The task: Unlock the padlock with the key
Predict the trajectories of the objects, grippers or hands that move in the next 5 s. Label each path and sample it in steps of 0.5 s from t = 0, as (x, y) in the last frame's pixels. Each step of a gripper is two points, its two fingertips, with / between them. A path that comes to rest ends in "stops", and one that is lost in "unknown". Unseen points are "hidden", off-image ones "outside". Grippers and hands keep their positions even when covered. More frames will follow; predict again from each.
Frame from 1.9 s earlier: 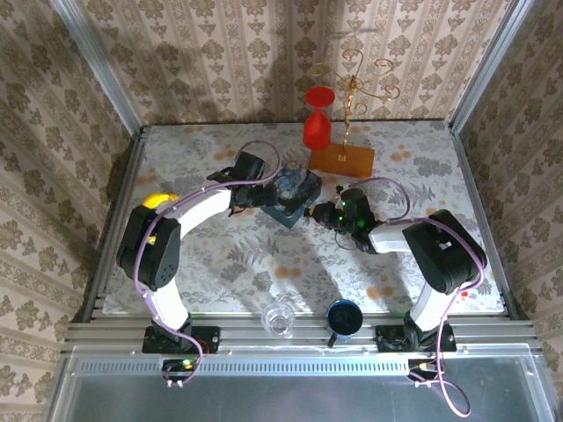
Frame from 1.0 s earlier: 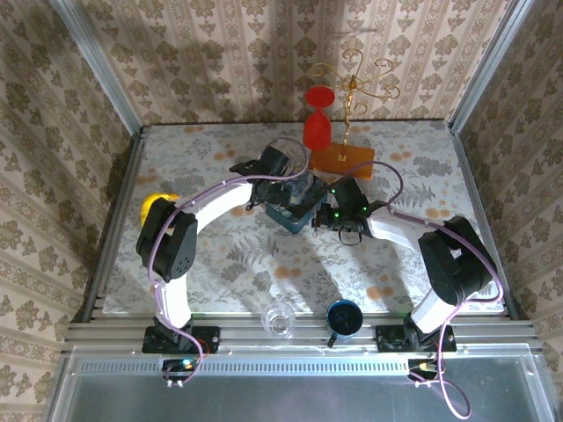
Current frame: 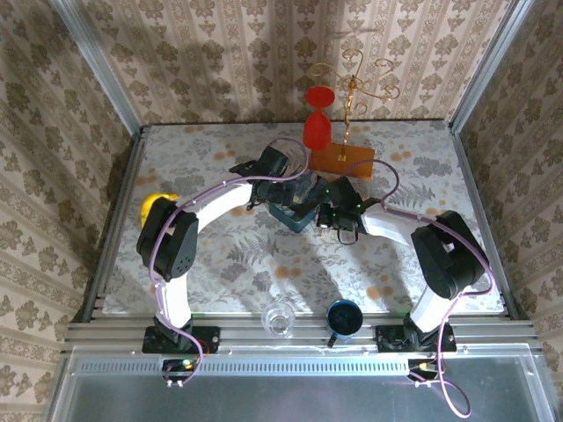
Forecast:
robot's right gripper: (325, 218)/(325, 218) (325, 215)/(325, 215) (326, 214)/(326, 214) (326, 211)/(326, 211) (325, 210)/(325, 210) (326, 209)/(326, 209) (326, 208)/(326, 208) (327, 204)/(327, 204) (327, 199)/(327, 199) stops

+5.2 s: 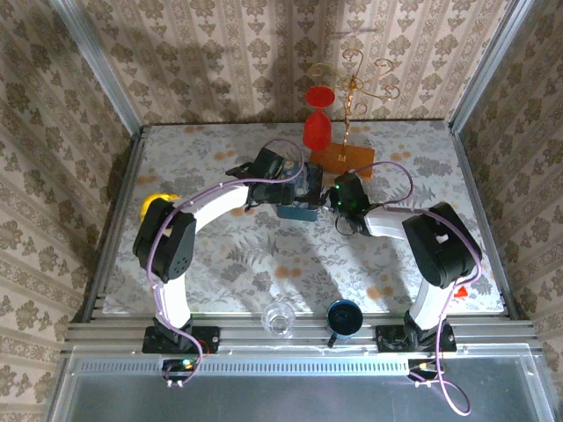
blue painted tin box: (299, 191) (297, 190) (288, 193) (275, 197) (261, 201) (261, 201) (261, 201) (265, 202) (271, 202) (277, 203) (284, 204)
robot's left gripper: (256, 192)/(285, 196) (255, 192)/(284, 196) (245, 192)/(274, 194) (221, 196)/(251, 197) (211, 202)/(241, 199) (213, 206)/(242, 199) (217, 216)/(245, 207) (222, 215)/(247, 201) (230, 212)/(249, 201) (242, 203)/(256, 196) (254, 202)/(269, 195)
robot's right gripper: (329, 196)/(329, 196) (329, 187)/(329, 187) (345, 198)/(345, 198) (352, 220)/(352, 220) (346, 229)/(346, 229) (347, 224)/(355, 226) (336, 207)/(353, 208) (286, 183)/(306, 179) (276, 183)/(291, 180) (289, 193)/(302, 191) (309, 205)/(324, 204)

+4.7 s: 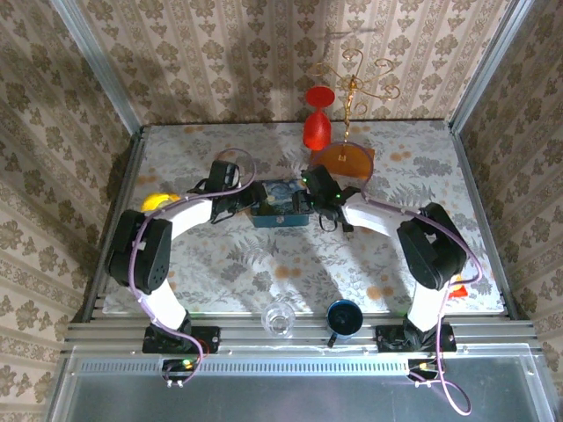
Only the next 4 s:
blue painted tin box: (279, 203) (288, 204) stops
robot's left gripper: (249, 201)/(264, 194) (249, 202)/(264, 195) (216, 194)/(243, 185) (154, 220)/(187, 210) (160, 208)/(192, 205) (168, 197)/(198, 197) (172, 196)/(202, 197) stops
robot's right gripper: (298, 200)/(311, 199) (313, 203)/(330, 203) (344, 186)/(378, 189) (381, 212)/(415, 215) (391, 200)/(425, 206) (391, 197)/(424, 203) (379, 203)/(410, 204) (377, 194)/(406, 193) (374, 195)/(403, 194)

